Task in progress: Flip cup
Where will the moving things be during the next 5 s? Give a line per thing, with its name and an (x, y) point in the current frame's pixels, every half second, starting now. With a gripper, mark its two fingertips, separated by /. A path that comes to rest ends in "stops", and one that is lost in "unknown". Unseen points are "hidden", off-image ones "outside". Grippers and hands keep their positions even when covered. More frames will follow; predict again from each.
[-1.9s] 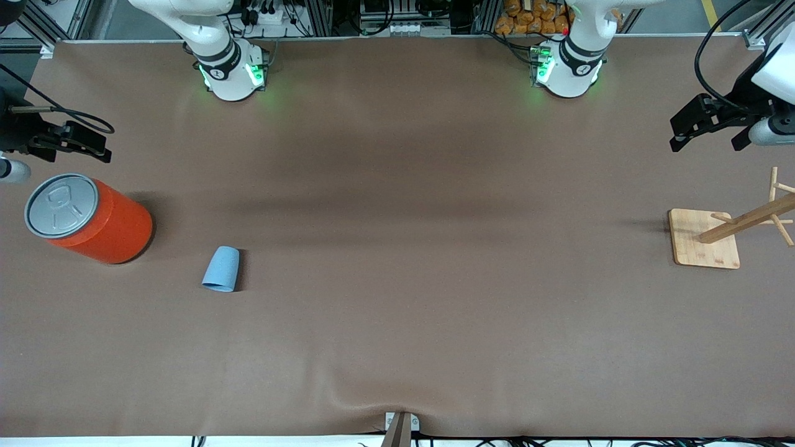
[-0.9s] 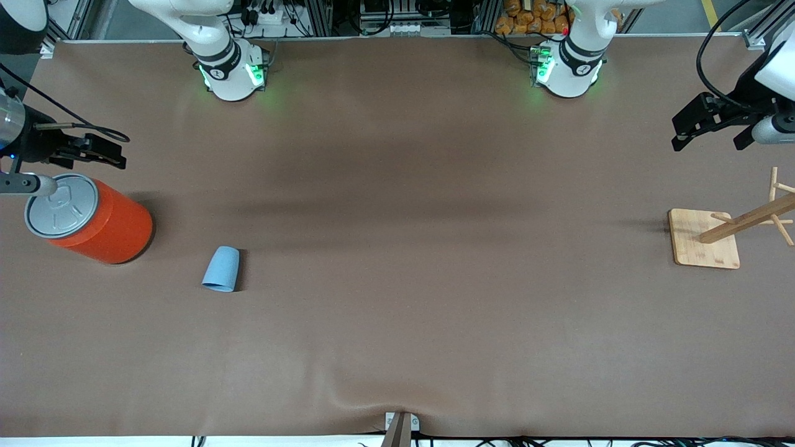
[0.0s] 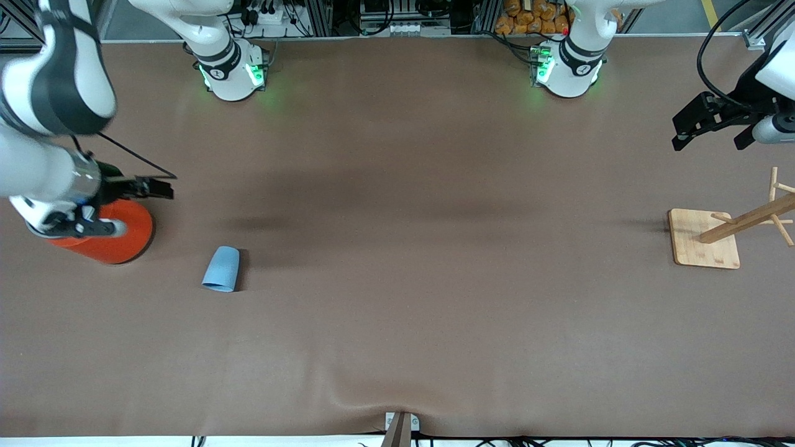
light blue cup: (221, 269) (221, 269) (221, 269) (219, 269) (222, 270) (227, 271) (277, 262) (323, 249) (364, 235) (390, 227) (389, 230)
robot's left gripper: (674, 148)/(730, 147) (679, 149)/(736, 147) (681, 150)/(737, 147) (681, 150)/(737, 147) (680, 147)/(736, 144) (662, 155)/(716, 153) (651, 154)/(706, 154) (659, 152)/(717, 151) (651, 156)/(707, 156) (571, 196)/(612, 201) (502, 206)/(531, 212)
robot's right gripper: (132, 196)/(172, 195) (168, 225)/(203, 224) (194, 259)/(227, 258) (195, 276)/(227, 273) (199, 275)/(228, 271) (212, 276)/(239, 270) (251, 274)/(275, 256) (347, 250)/(358, 224) (393, 243)/(394, 218) stops

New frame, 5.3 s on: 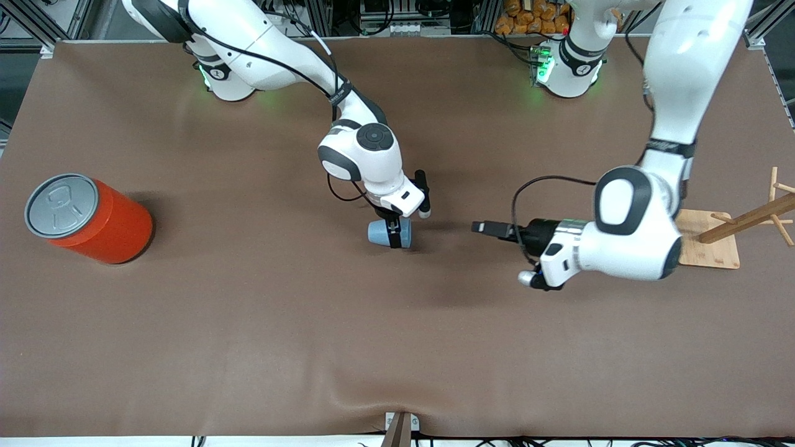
light blue cup: (390, 232) (390, 235) (390, 232) (390, 223) (389, 213) (388, 207) (387, 206) (396, 216) (425, 240) (469, 262) (538, 278)
robot's left gripper: (473, 227)/(496, 232) (423, 227)/(442, 228) (414, 230)/(430, 231) (401, 226)/(414, 229) (402, 220)/(413, 222) (394, 207)/(405, 207) (390, 203)/(399, 202) (391, 209)/(392, 209) (403, 234)/(404, 233) (471, 270)/(473, 269) (529, 280)/(531, 279)
robot's right gripper: (397, 246)/(394, 219) (386, 242)/(387, 212) (357, 244)/(367, 211) (314, 236)/(330, 201) (257, 237)/(284, 202) (179, 237)/(216, 206) (177, 228)/(213, 198) (160, 221)/(198, 194) (116, 227)/(159, 200) (127, 212)/(172, 198) (125, 207)/(171, 196)

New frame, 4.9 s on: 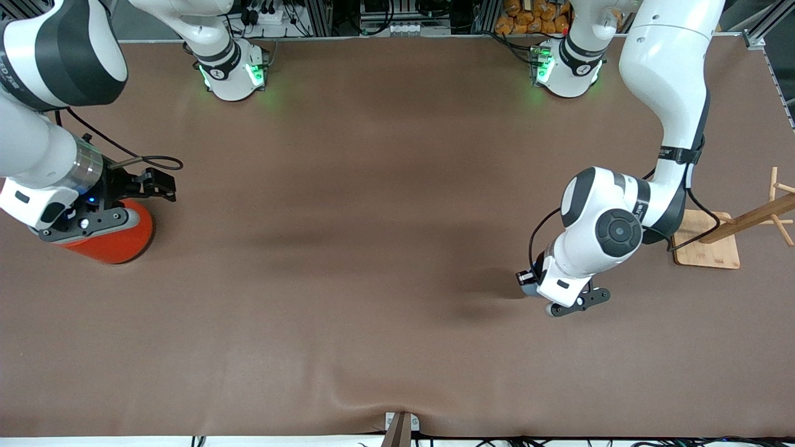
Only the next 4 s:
light blue cup: (538, 278) hidden hidden hidden (565, 263) stops
robot's left gripper: (527, 280)/(529, 280) (541, 268)/(542, 268) (549, 264)/(551, 264) (553, 273)/(580, 269) (604, 260)/(649, 249) (640, 225)/(690, 213) (668, 186)/(724, 182) (654, 147)/(710, 146) (656, 144)/(712, 142)
robot's right gripper: (126, 208)/(172, 197) (126, 202)/(173, 192) (132, 199)/(179, 191) (110, 193)/(159, 186) (75, 173)/(127, 169) (50, 157)/(104, 155) stops

